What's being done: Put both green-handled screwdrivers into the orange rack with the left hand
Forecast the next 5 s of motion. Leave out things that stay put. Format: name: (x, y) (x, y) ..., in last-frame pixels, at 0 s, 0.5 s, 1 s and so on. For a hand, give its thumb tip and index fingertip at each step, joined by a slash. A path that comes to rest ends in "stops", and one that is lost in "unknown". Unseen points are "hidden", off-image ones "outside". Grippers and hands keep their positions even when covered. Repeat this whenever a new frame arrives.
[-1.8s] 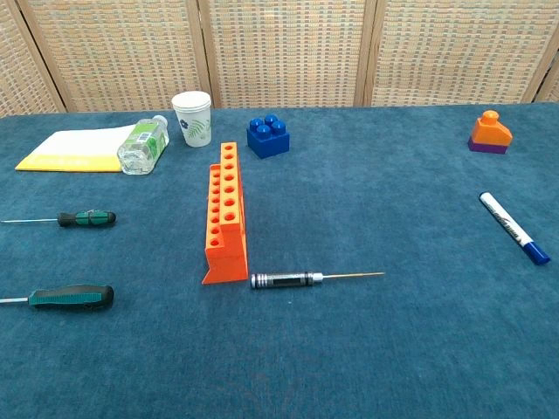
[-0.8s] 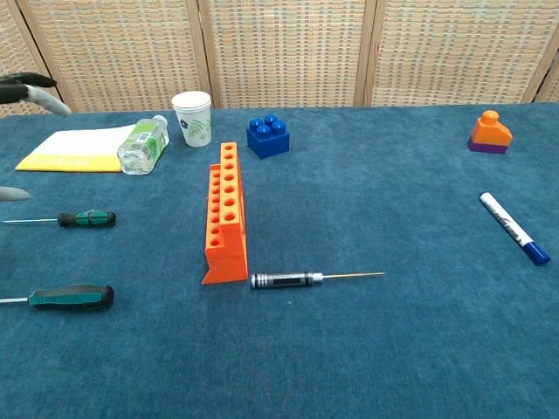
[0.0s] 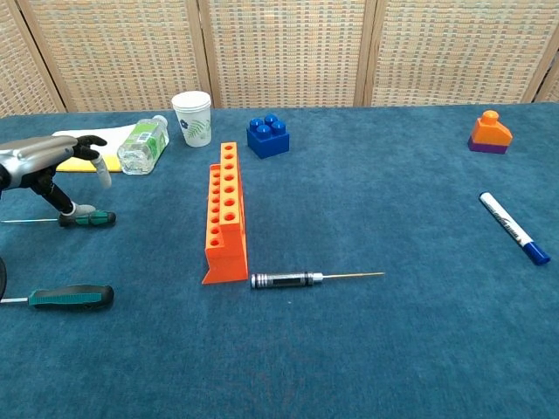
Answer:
small green and black screwdriver: (66, 219) (66, 219) (66, 222) (81, 194) (113, 124) (155, 84) (195, 101) (210, 115) (219, 124) (222, 146) (222, 175)
left robot hand: (94, 209)/(107, 186) (88, 227)/(100, 205) (91, 231)/(95, 213) (94, 195)/(94, 176) (111, 108)/(119, 81) (148, 58)/(152, 20) (193, 76)/(182, 32) (210, 92)/(198, 51) (220, 101)/(209, 62) (223, 123)/(213, 84) (224, 155)/(216, 116)

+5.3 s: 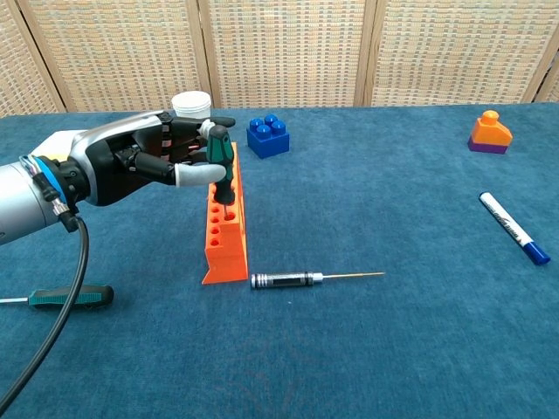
small green and black screwdriver: (224, 190) (231, 201) stops
large ribbed green-handled screwdriver: (52, 298) (52, 298) (52, 298) (52, 298) (52, 298) (52, 298) (52, 298) (51, 295) (53, 260) (80, 160) (118, 48)
left robot hand: (225, 173)/(218, 134) (219, 174)/(236, 145) (191, 158)/(214, 91) (99, 223)/(138, 140) (43, 304)/(89, 238) (62, 315)/(92, 268) (75, 317)/(96, 280) (83, 308)/(98, 282) (76, 265)/(91, 240) (68, 141)/(81, 119) (77, 9)/(74, 0)

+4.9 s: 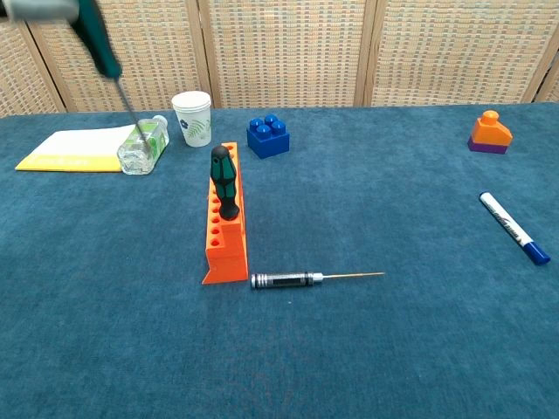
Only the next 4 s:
large ribbed green-handled screwdriver: (105, 57) (169, 12) (202, 48) (213, 72) (215, 78) (218, 91) (225, 129) (227, 147) (228, 148)
left robot hand: (77, 9)/(74, 0) outside (190, 0)/(183, 0) (210, 26)/(199, 1) (213, 33)/(200, 6) (218, 48)/(204, 19) (227, 97)/(216, 69) (227, 119)/(220, 91) (219, 119)/(218, 76)

